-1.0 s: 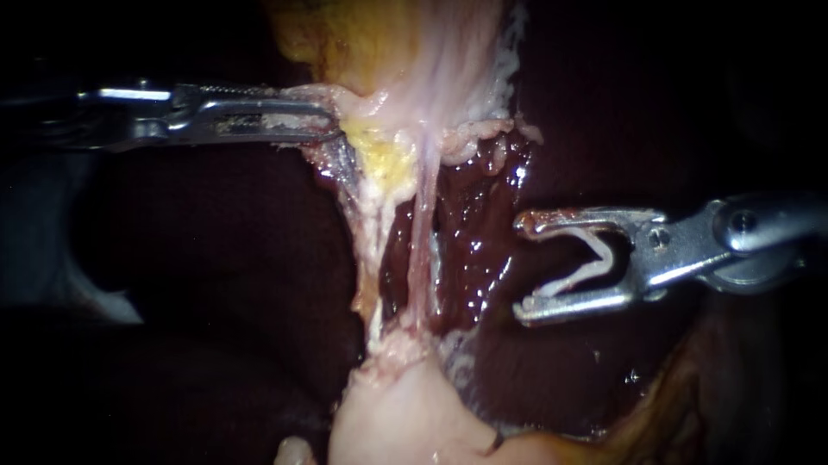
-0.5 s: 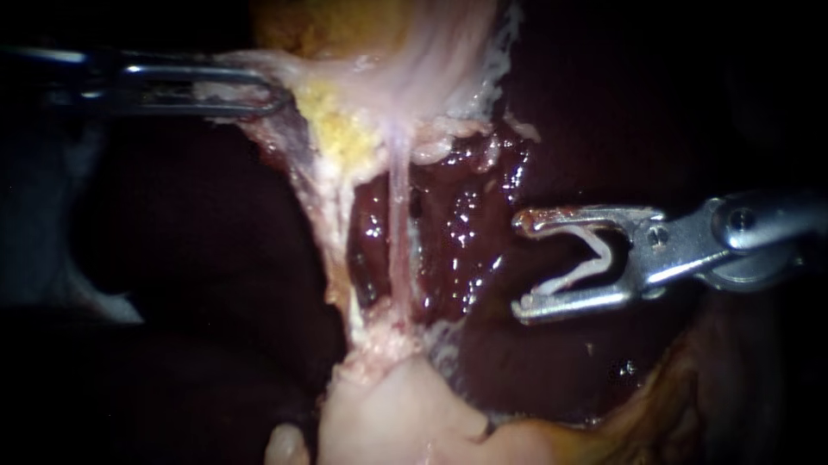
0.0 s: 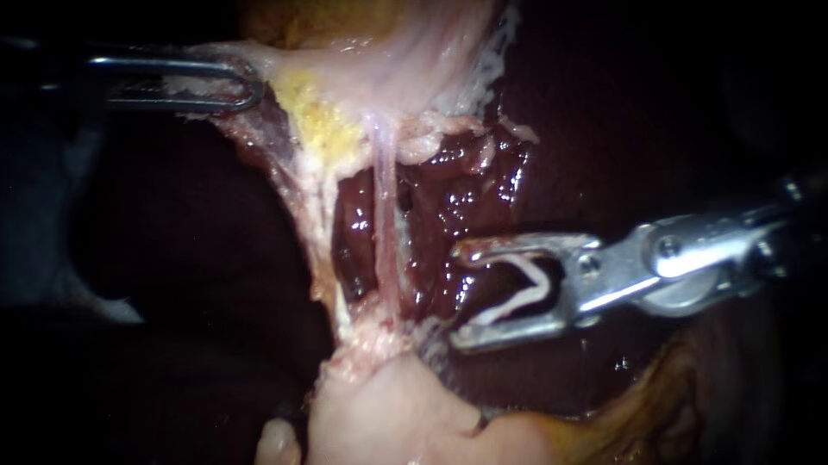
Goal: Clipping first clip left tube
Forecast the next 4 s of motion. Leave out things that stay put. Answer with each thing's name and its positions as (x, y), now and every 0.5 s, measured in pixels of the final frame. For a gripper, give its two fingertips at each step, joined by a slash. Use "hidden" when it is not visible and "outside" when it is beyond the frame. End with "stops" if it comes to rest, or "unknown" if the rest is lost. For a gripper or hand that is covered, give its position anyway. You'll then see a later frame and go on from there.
white surgical clip: (512, 289) (439, 309) (399, 308) (360, 328) (324, 346) (302, 359) (288, 371) stops
pale cystic duct: (318, 243) (320, 245) (321, 246) (321, 248) (317, 252) (308, 261) (300, 267) stops
right gripper: (454, 251)/(452, 341) (384, 276)/(385, 361) (350, 278)/(351, 356) (314, 299)/(315, 373) (279, 320)/(277, 392) (260, 335)/(254, 404) (246, 349)/(238, 416) (245, 360)/(237, 382) (247, 362)/(242, 376)

